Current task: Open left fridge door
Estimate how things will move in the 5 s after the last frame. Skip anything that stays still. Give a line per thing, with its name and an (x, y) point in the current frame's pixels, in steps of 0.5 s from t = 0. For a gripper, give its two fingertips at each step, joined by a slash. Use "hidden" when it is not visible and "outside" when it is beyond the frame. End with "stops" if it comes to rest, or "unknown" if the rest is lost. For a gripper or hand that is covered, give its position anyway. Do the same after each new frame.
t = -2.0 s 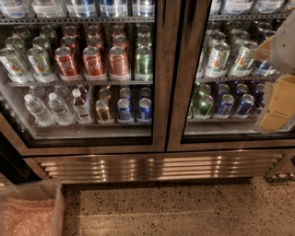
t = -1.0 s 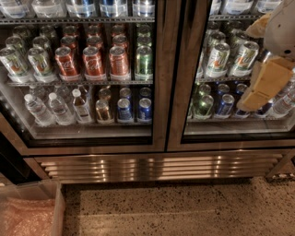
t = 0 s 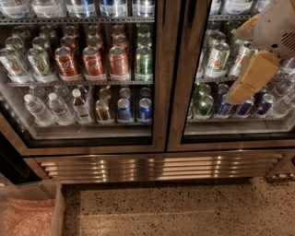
yellow two-finger gripper: (236, 35)/(224, 100) (215, 37)/(207, 96) (216, 35)/(208, 94) (201, 26)/(194, 85) (190, 19)/(184, 78) (185, 20)/(176, 73) (177, 18)/(165, 64) (177, 16)/(164, 62) (177, 15)/(163, 61) (177, 15)/(161, 61) (177, 14)/(158, 62)

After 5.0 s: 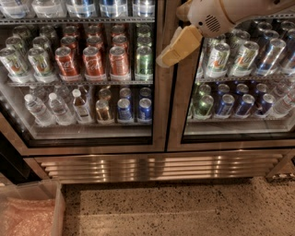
yellow two-finger gripper: (177, 14)/(158, 62) (177, 14)/(155, 63) (177, 13)/(152, 64) (177, 13)/(150, 64) (177, 13)/(147, 63) (176, 13)/(143, 61) (174, 12)/(138, 58) (173, 12)/(137, 56) (170, 14)/(140, 45) (167, 15)/(146, 33) (166, 15)/(150, 29)

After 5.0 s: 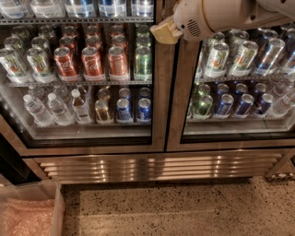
yellow two-finger gripper: (166, 15)/(150, 29) (167, 14)/(153, 27) (168, 14)/(155, 26) (168, 13)/(157, 25) (168, 13)/(159, 24) stops

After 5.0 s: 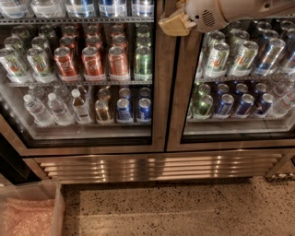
steel-framed glass fridge door: (88, 75) (88, 75) (88, 75) (88, 75) (88, 75) (88, 75) (89, 77) (88, 81) (88, 82) stops
yellow two-finger gripper: (169, 12)/(159, 23) (169, 11)/(159, 22) (169, 11)/(160, 22) (169, 11)/(159, 22) (169, 11)/(159, 22) (169, 14)/(160, 25) (170, 21)/(164, 31) (166, 32)/(159, 43) (165, 37)/(159, 49) (165, 38)/(158, 53) (160, 46)/(152, 71)

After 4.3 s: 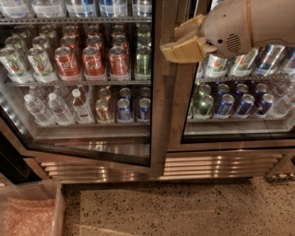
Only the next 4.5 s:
steel-framed glass fridge door: (89, 82) (88, 83) (88, 84) (87, 86) (86, 87) (84, 88) (84, 89) (86, 88) (85, 88) (83, 94)
yellow two-finger gripper: (166, 35)/(160, 47) (161, 43)/(154, 65) (156, 51)/(148, 82) (152, 58)/(144, 94) (149, 63)/(145, 95) (154, 73)/(151, 103) (156, 74)/(153, 107) (155, 68)/(151, 108) (162, 76)/(154, 122) (178, 78)/(163, 129)

